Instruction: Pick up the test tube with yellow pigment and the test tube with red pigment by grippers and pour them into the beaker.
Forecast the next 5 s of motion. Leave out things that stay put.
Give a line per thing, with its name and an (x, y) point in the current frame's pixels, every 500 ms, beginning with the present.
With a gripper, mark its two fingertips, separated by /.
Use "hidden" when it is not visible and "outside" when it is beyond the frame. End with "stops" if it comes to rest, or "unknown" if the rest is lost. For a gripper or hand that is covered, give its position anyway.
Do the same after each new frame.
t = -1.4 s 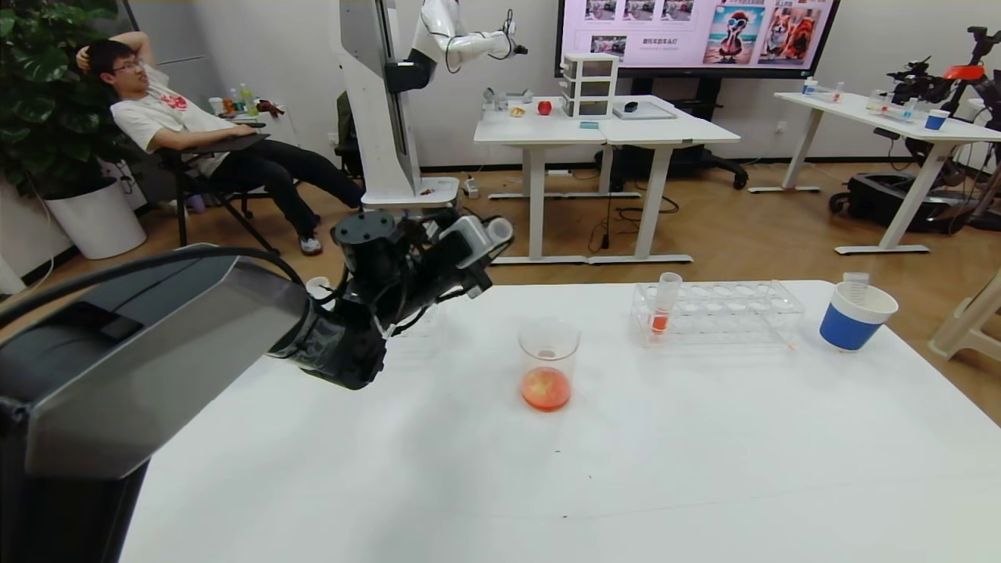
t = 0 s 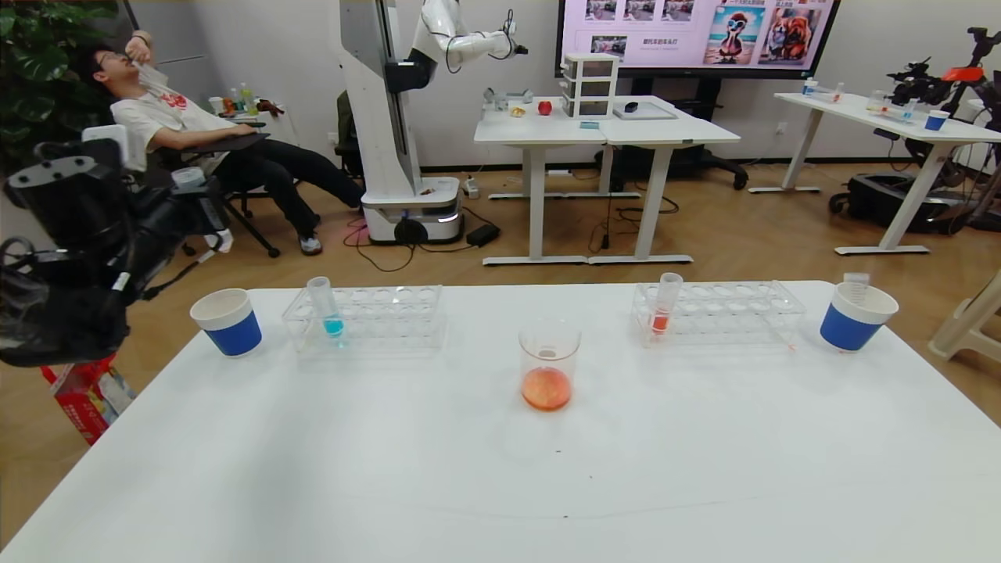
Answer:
empty clear test tube: (203, 211) (209, 241) (216, 270) (221, 294) hidden hidden (238, 313) stops
robot's left gripper: (211, 185)/(230, 183) (159, 211)/(179, 208) (198, 245)/(216, 242) (208, 268)/(233, 264) (185, 266)/(251, 256) (244, 205)/(312, 199) (226, 138)/(308, 132) outside/(137, 40) outside outside outside

